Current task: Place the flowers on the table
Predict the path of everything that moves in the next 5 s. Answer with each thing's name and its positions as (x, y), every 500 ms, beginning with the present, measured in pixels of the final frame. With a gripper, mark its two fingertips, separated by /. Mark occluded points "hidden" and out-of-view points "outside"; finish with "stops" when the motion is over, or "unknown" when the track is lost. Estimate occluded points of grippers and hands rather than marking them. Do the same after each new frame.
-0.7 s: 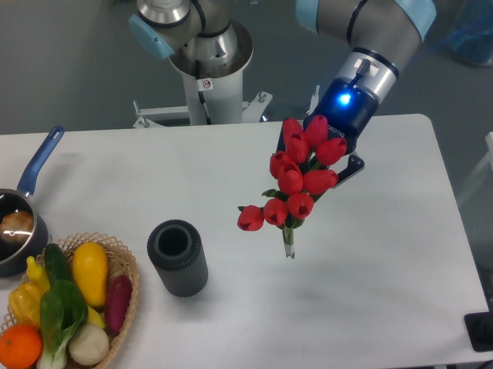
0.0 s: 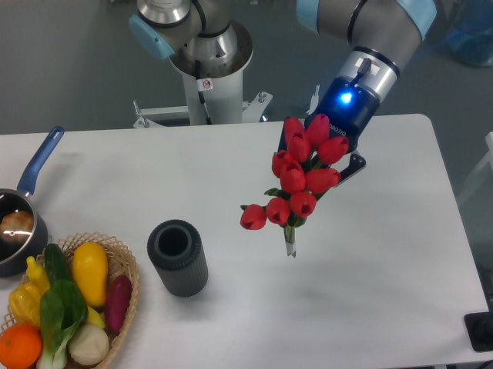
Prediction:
red tulip bouquet: (299, 179) (303, 177) (307, 175) (313, 173) (303, 184) (293, 196) (285, 208) (290, 229) (291, 232) (291, 237) (290, 239)
gripper: (301, 201)/(283, 189) (306, 198)/(287, 187) (309, 197)/(290, 186) (324, 189)/(305, 179) (318, 190)/(300, 182) (311, 193)/(295, 184) (299, 206)/(284, 196) (307, 230)/(293, 219) (307, 230)/(294, 219) (304, 238)/(292, 226) (304, 239)/(293, 227)

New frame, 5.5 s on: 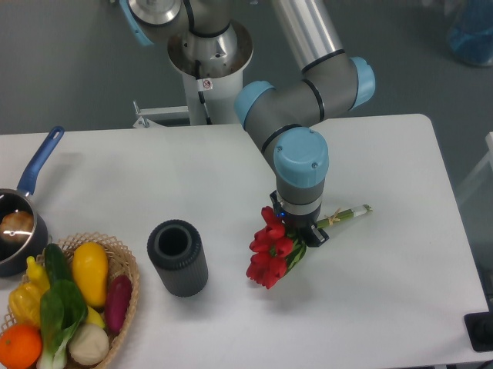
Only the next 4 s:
red tulip bouquet: (290, 241) (289, 241) (288, 242) (284, 243) (277, 232) (274, 226) stops
gripper: (304, 241)/(292, 228) (303, 242)/(290, 229) (302, 244)/(288, 228) (304, 250)/(281, 224) (309, 249)/(281, 218) (309, 241)/(278, 212) (330, 229)/(292, 204) (363, 208)/(318, 189) (357, 205)/(312, 186)

